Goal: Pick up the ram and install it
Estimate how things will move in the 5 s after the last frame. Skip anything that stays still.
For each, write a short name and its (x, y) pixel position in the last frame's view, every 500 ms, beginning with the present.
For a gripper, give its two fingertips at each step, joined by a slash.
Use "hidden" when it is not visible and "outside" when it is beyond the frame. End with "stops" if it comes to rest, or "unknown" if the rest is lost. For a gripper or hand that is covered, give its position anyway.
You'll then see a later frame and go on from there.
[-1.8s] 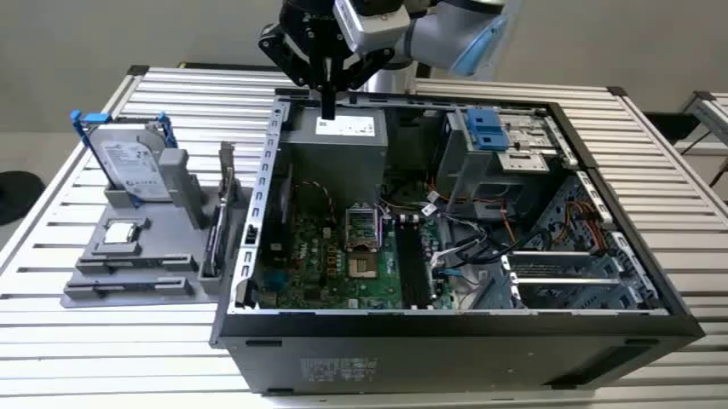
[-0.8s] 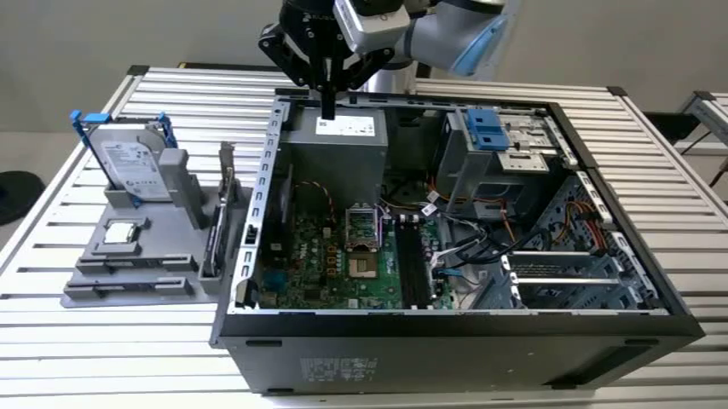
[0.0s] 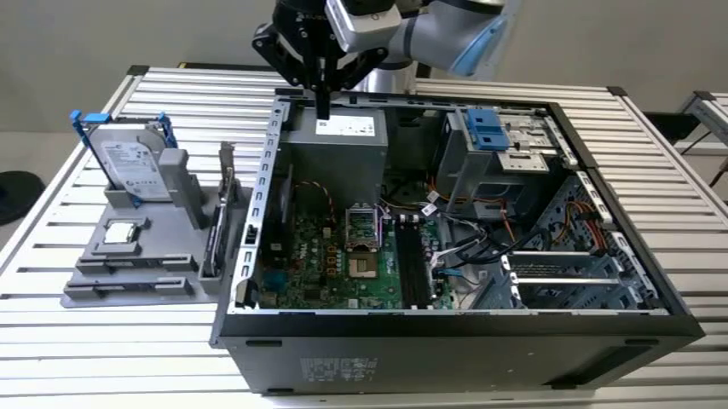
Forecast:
gripper: (324, 114)/(324, 114) (319, 114)/(319, 114) (314, 113)/(314, 113) (307, 113)/(307, 113) (301, 113)/(301, 113) (294, 113)/(294, 113) (287, 113)/(287, 113) (280, 113)/(280, 113) (273, 112)/(273, 112) (266, 112)/(266, 112) (260, 112)/(260, 112)

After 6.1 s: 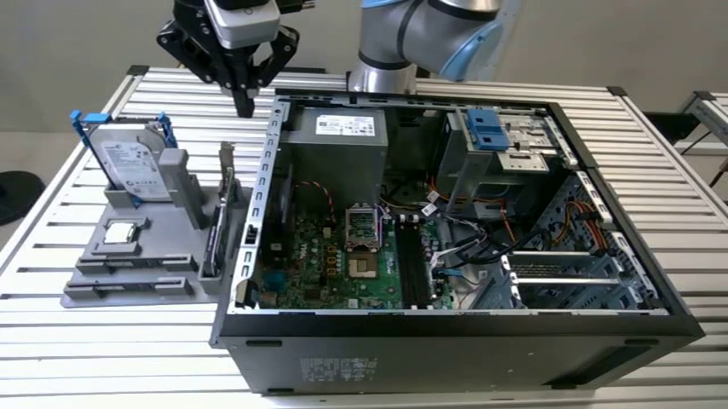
gripper: (247, 112)/(247, 112) (241, 112)/(241, 112) (236, 112)/(236, 112) (231, 111)/(231, 111) (225, 111)/(225, 111) (220, 111)/(220, 111) (214, 111)/(214, 111) (209, 111)/(209, 111) (204, 111)/(204, 111) (198, 111)/(198, 111) (191, 110)/(191, 110)

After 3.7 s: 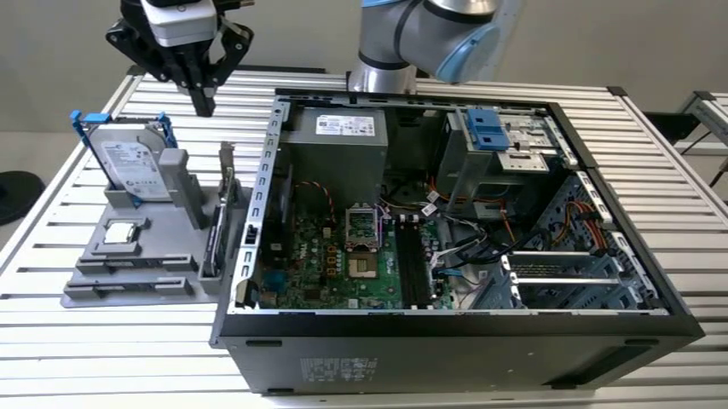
gripper: (207, 111)/(207, 111) (201, 111)/(201, 111) (195, 111)/(195, 111) (188, 110)/(188, 110) (181, 110)/(181, 110) (175, 110)/(175, 110) (168, 110)/(168, 110) (161, 110)/(161, 110) (153, 110)/(153, 110) (143, 110)/(143, 110) (134, 109)/(134, 109)

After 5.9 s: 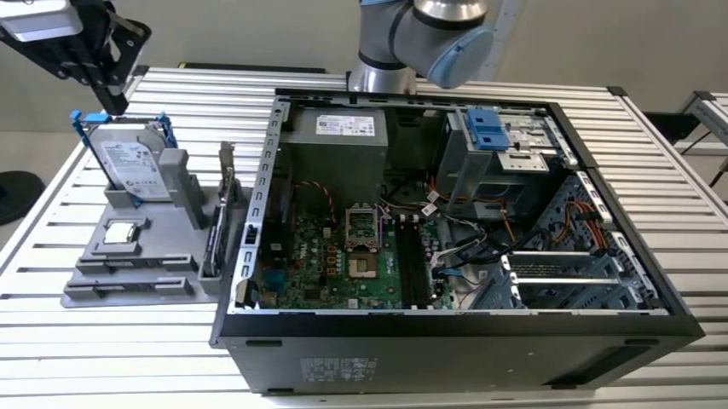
gripper: (118, 109)/(118, 109) (110, 109)/(110, 109) (103, 109)/(103, 109) (98, 109)/(98, 109) (97, 108)/(97, 108) (97, 108)/(97, 108) (97, 108)/(97, 108) (96, 109)/(96, 109) (95, 110)/(95, 110) stops

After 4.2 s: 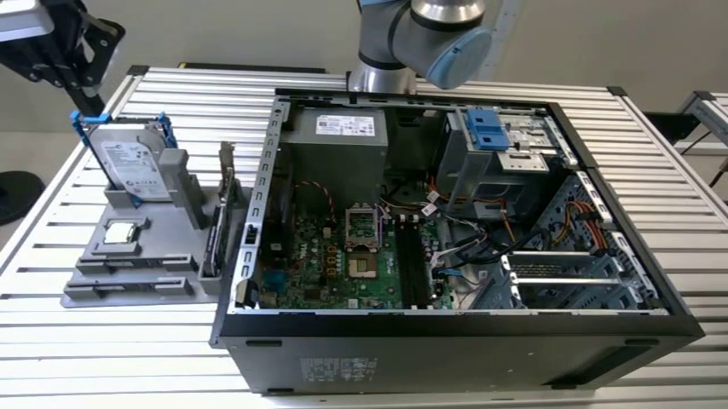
gripper: (95, 111)/(95, 111) (93, 113)/(93, 113) (91, 116)/(91, 116) (88, 120)/(88, 120) (86, 124)/(86, 124) (83, 128)/(83, 128) (82, 131)/(82, 131) (80, 133)/(80, 133) (79, 134)/(79, 134) (78, 136)/(78, 136) (76, 139)/(76, 139)

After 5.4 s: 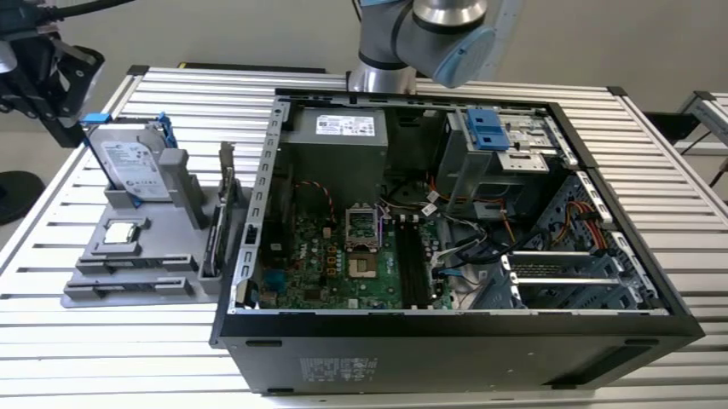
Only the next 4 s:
gripper: (74, 141)/(74, 141) (72, 144)/(72, 144) (70, 146)/(70, 146) (68, 149)/(68, 149) (67, 152)/(67, 152) stops

